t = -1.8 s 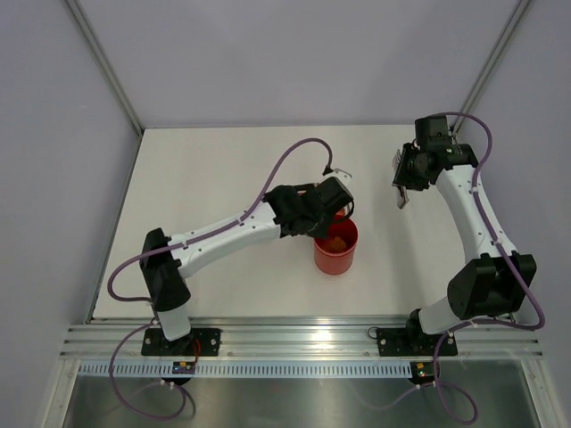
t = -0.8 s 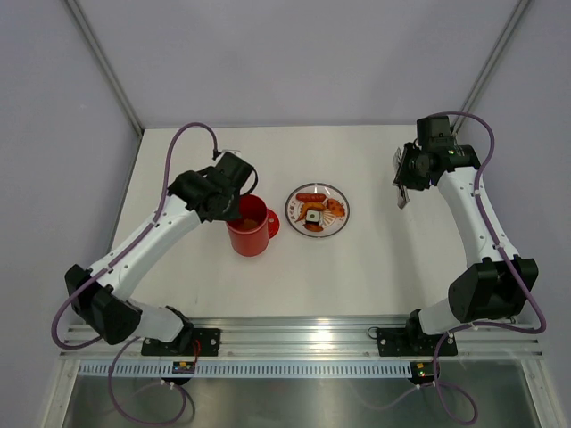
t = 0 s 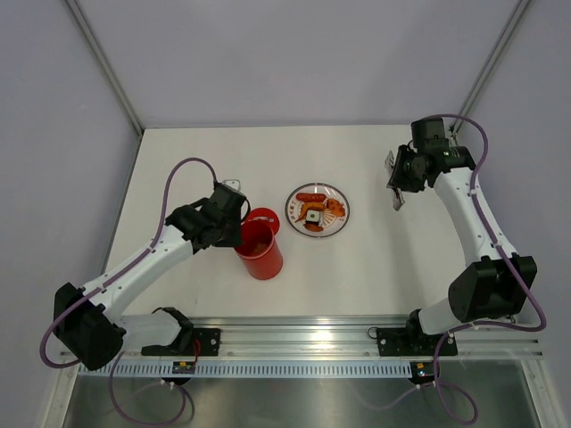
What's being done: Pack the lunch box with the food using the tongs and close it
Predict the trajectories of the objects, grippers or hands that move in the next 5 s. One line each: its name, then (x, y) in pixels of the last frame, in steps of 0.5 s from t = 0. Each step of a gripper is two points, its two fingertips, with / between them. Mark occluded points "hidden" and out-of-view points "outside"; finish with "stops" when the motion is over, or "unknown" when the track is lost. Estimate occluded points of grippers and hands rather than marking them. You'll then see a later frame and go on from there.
metal tongs: (393, 181) (364, 204) (357, 217) (355, 217) (352, 216) (350, 216) (348, 218) (347, 219) (347, 219) (348, 216) (347, 213)
robot's left gripper: (236, 240)/(236, 240) (230, 236)/(254, 236) (223, 206)/(257, 206) (206, 205)/(241, 203) (189, 214)/(221, 206) (192, 216)/(224, 208) (193, 217)/(225, 209) (194, 217)/(226, 209) (197, 233)/(228, 225) (200, 240)/(230, 231) (201, 254)/(229, 243)
robot's right gripper: (388, 186)/(396, 188) (358, 214)/(365, 214) (351, 221)/(362, 221) (350, 219)/(362, 218) (347, 218)/(360, 217) (345, 219)/(359, 217) (343, 221)/(358, 219) (343, 223)/(357, 221) (346, 223)/(352, 222) (346, 221)/(352, 221) (346, 218)/(353, 217)

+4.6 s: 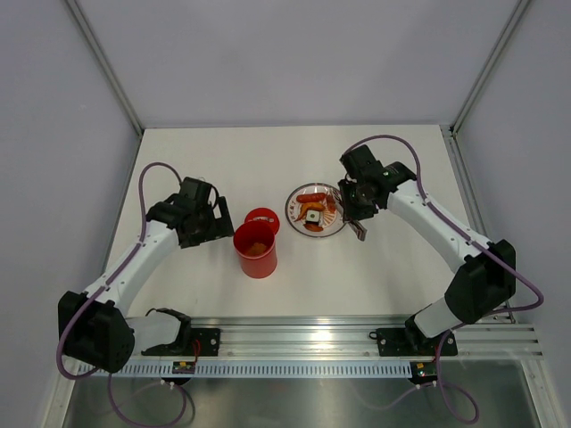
red cylindrical lunch box: (255, 249) (257, 249) (257, 249) (266, 245) (270, 243) stops
metal tongs: (348, 216) (347, 212) (347, 211) (343, 208) (335, 204) (320, 214) (314, 231) (311, 241) (309, 242) (309, 242) (312, 239)
orange fried chicken piece: (331, 203) (330, 200) (330, 199) (325, 194) (314, 188) (289, 196) (275, 214) (273, 228) (271, 232) (270, 238) (272, 244)
robot's left gripper: (200, 242)/(230, 233) (202, 254)/(228, 243) (220, 263)/(224, 261) (244, 255)/(247, 253) (242, 232)/(245, 231) (229, 233)/(232, 231) stops
robot's right gripper: (346, 220)/(353, 219) (346, 218)/(353, 217) (346, 217)/(353, 216) (344, 213)/(350, 213) (335, 210)/(342, 209) (316, 224)/(322, 221) (318, 245)/(323, 242) (314, 250)/(320, 247) (311, 249)/(318, 245) (307, 248)/(316, 243) (306, 242)/(314, 237)

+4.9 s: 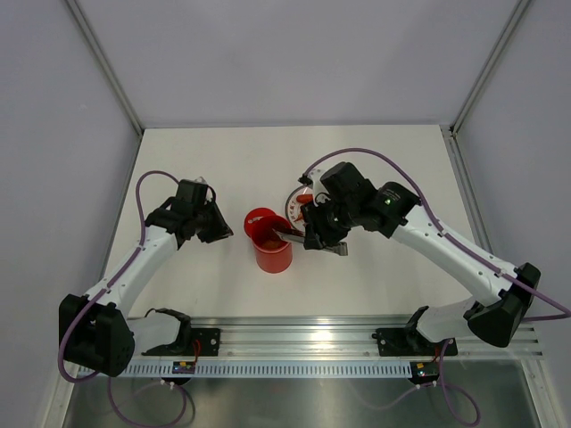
metal tongs: (309, 243) (326, 225) (344, 207) (338, 216) (331, 224) (328, 224) (327, 224) (326, 224) (328, 221) (327, 210) (312, 216)
sushi roll piece: hidden hidden (313, 217) (313, 217) (313, 217) (313, 217) (312, 216) (312, 216) (316, 213) (311, 194) (282, 196)
robot's right gripper: (305, 246)/(315, 240) (314, 221)/(318, 219) (343, 209)/(348, 208) (334, 227)/(341, 226) (327, 228)/(340, 228) (324, 229)/(339, 228) (321, 229)/(338, 228) (321, 230)/(337, 229) (326, 227)/(337, 226) (325, 214)/(337, 213) (312, 223)/(323, 219)

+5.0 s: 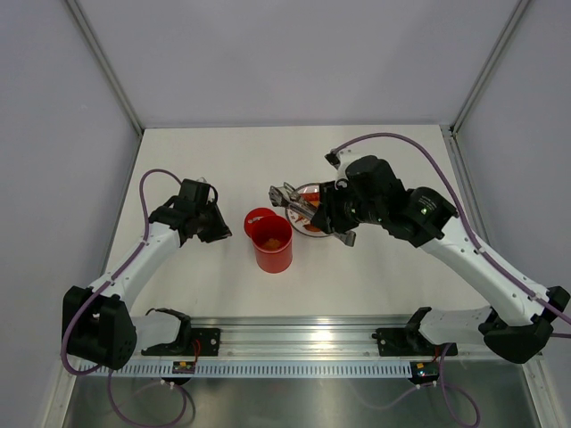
metal tongs: (312, 215) (310, 230) (308, 239) (309, 234) (322, 225) (337, 225) (334, 233) (331, 233) (332, 228) stops
sushi roll piece: (282, 195) (278, 215) (272, 235) (267, 246) stops
reddish-brown meat slice: (313, 227) (313, 227) (313, 227) hidden hidden (313, 227) (314, 226) (317, 224) (319, 225) (317, 223) (317, 213)
robot's right gripper: (313, 221)/(324, 218) (311, 242)/(321, 236) (309, 247)/(319, 241) (306, 244)/(316, 238) (321, 217)/(328, 215) (335, 234)/(345, 231) (330, 241)/(340, 238) (330, 240)/(339, 237) (330, 231)/(344, 226) (328, 235)/(342, 230) (332, 240)/(339, 237)

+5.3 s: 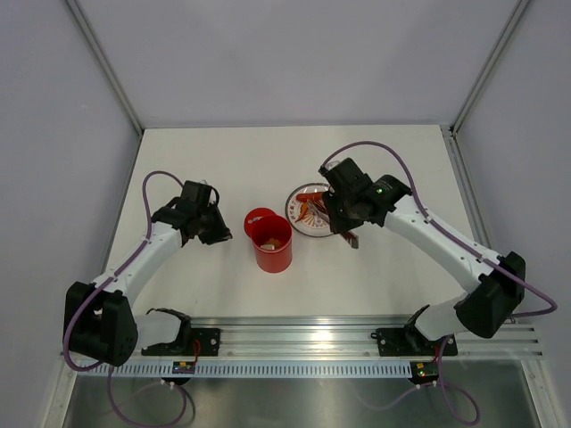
metal tongs: (333, 224) (323, 208) (313, 232) (313, 242) (312, 242) (313, 234) (321, 202) (335, 194) (327, 195) (330, 200) (336, 208)
reddish-brown meat slice: (317, 207) (299, 184) (284, 211) (282, 224) (280, 228) (277, 236) (275, 242) (276, 241) (281, 239) stops
robot's left gripper: (228, 237)/(231, 235) (228, 238)/(231, 237) (228, 239)/(231, 237) (228, 239)/(231, 237) (228, 238)/(231, 236) (227, 239)/(230, 237) (230, 266)/(233, 265) (257, 274)/(259, 273) (265, 260)/(267, 259) (260, 258)/(263, 257) (254, 255)/(257, 255)
robot's right gripper: (333, 228)/(341, 226) (325, 216)/(332, 213) (315, 242)/(321, 238) (315, 248)/(321, 244) (312, 249)/(321, 243) (312, 245)/(317, 242) (320, 205)/(326, 202) (332, 200)/(338, 199) (325, 199)/(331, 198) (328, 205)/(334, 204) (334, 213)/(339, 212)

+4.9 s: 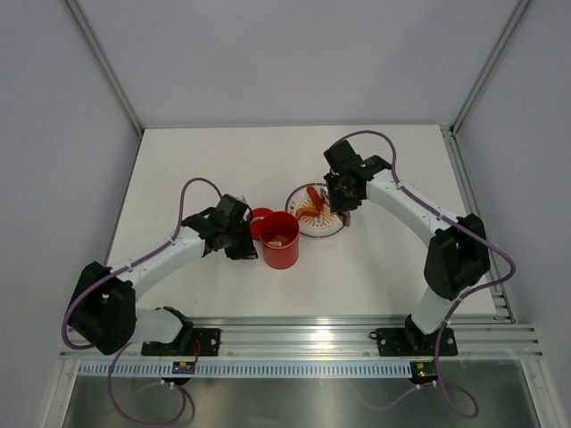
metal tongs: (335, 208) (338, 211) (336, 207) (333, 206) (328, 209) (332, 204) (340, 202) (323, 224) (317, 237) stops
red sausage: (315, 199) (311, 202) (310, 202) (311, 201) (313, 198) (318, 192) (324, 186) (292, 203) (282, 218) (279, 223) (280, 229)
robot's left gripper: (254, 256)/(257, 255) (250, 253)/(253, 253) (249, 252)/(251, 252) (248, 252)/(251, 251) (248, 252)/(251, 251) (247, 252)/(250, 251) (248, 250)/(251, 250) (245, 244)/(248, 243) (240, 241)/(243, 240) stops
robot's right gripper: (333, 212)/(339, 211) (337, 216)/(343, 215) (332, 212)/(344, 209) (328, 212)/(340, 209) (327, 215)/(338, 212) (332, 211)/(339, 209) (340, 208)/(348, 206) (328, 230)/(335, 226) (321, 244)/(327, 239) (312, 244)/(319, 239) (311, 245)/(321, 238)

